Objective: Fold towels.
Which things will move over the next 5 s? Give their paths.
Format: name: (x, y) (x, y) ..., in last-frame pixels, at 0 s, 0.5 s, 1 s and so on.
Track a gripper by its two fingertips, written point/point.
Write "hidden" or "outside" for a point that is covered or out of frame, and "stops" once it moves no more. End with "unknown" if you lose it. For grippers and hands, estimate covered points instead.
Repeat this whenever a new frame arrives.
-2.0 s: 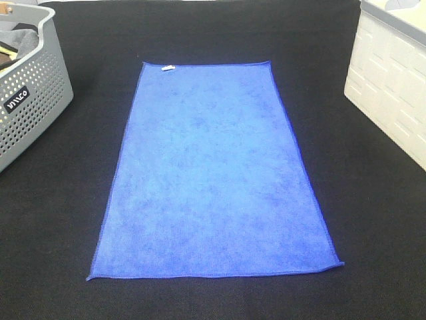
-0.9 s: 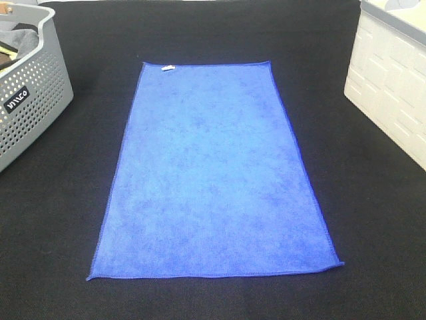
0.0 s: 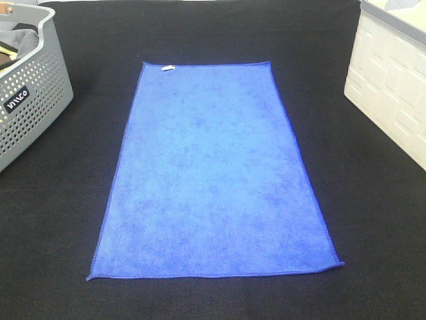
left gripper: outside outside outside outside outside outside (57, 199)/(25, 217) (76, 215)/(43, 233) (101, 238)/(67, 253) (121, 242)/(93, 254) (125, 242)/(104, 252)
right gripper: outside outside outside outside outside outside (368, 228)/(413, 239) (341, 236)/(384, 246) (305, 246)/(344, 257) (283, 242)/(316, 254) (291, 234)/(330, 244)

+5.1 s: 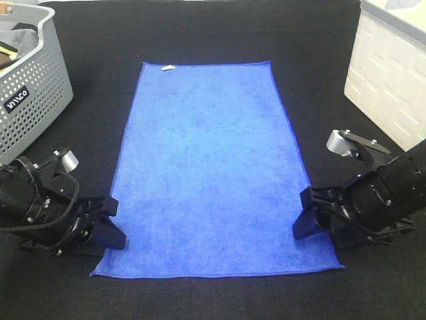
blue towel: (212, 176) (212, 176) (212, 176) (211, 179) (207, 185) (204, 181) (201, 177) (200, 153) (199, 132) (199, 117) (200, 124)
left gripper: (124, 243)/(104, 252) (125, 242)/(105, 251) (125, 243)/(106, 251) (112, 250)/(109, 253) (91, 257)/(88, 261) (78, 241)/(74, 245) (64, 225)/(61, 230) (93, 147)/(89, 150) (114, 88)/(111, 90) (126, 64)/(121, 67) (139, 72)/(125, 75)
right gripper: (294, 233)/(335, 243) (297, 234)/(332, 242) (295, 231)/(317, 238) (306, 246)/(312, 249) (318, 250)/(322, 252) (319, 233)/(323, 236) (320, 216)/(324, 220) (296, 141)/(299, 144) (278, 88)/(281, 90) (268, 73)/(275, 74) (258, 83)/(287, 83)

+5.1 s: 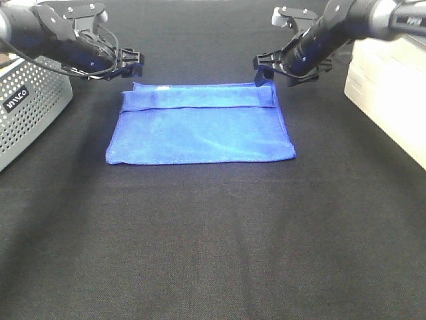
blue towel: (200, 125) (200, 125) (200, 125) (200, 125) (200, 125) (200, 125) (203, 129) (201, 160) (200, 176) (199, 167) (199, 153)
left gripper: (140, 73)/(126, 76) (150, 105)/(123, 110) (148, 127)/(120, 134) (128, 136)/(92, 145) (120, 140)/(85, 153) (145, 147)/(107, 157) (136, 162)/(123, 164) (107, 195)/(100, 195) (93, 206)/(86, 206) (99, 181)/(93, 182) (110, 145)/(105, 147)
right gripper: (257, 85)/(289, 85) (264, 110)/(299, 111) (267, 122)/(300, 127) (279, 131)/(312, 142) (278, 125)/(310, 136) (263, 141)/(295, 150) (273, 152)/(286, 153) (297, 181)/(304, 180) (310, 197)/(318, 198) (305, 178)/(311, 178) (294, 146)/(300, 147)

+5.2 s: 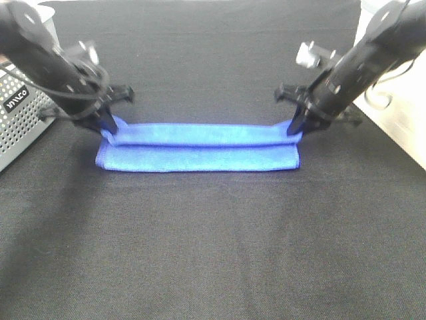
blue towel: (198, 147) (198, 150) (198, 151) (199, 152) (170, 145) (164, 144) (184, 148) (200, 152) stops
left gripper: (115, 131)/(110, 133) (129, 135)/(100, 140) (135, 142)/(98, 149) (131, 148)/(109, 150) (98, 125)/(88, 123) (124, 108)/(109, 110) (197, 104)/(171, 115) (249, 85)/(212, 99) (193, 54)/(157, 69) (175, 51)/(141, 66) (163, 65)/(126, 73)
right gripper: (290, 133)/(295, 134) (277, 138)/(307, 146) (273, 140)/(312, 149) (273, 139)/(312, 149) (272, 141)/(312, 151) (272, 139)/(312, 151) (271, 134)/(312, 147) (267, 121)/(306, 140) (203, 105)/(234, 131) (195, 119)/(223, 142) (227, 122)/(255, 143)

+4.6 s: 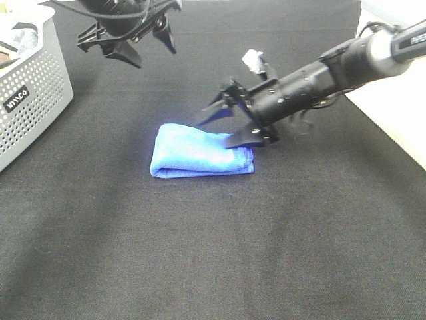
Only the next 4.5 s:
left gripper: (175, 53)/(140, 67) (160, 68)/(122, 75) outside outside outside outside outside outside outside outside
right gripper: (198, 124)/(226, 146) (234, 121)/(262, 142) (291, 110)/(333, 124) (350, 99)/(406, 106) outside outside outside outside outside outside

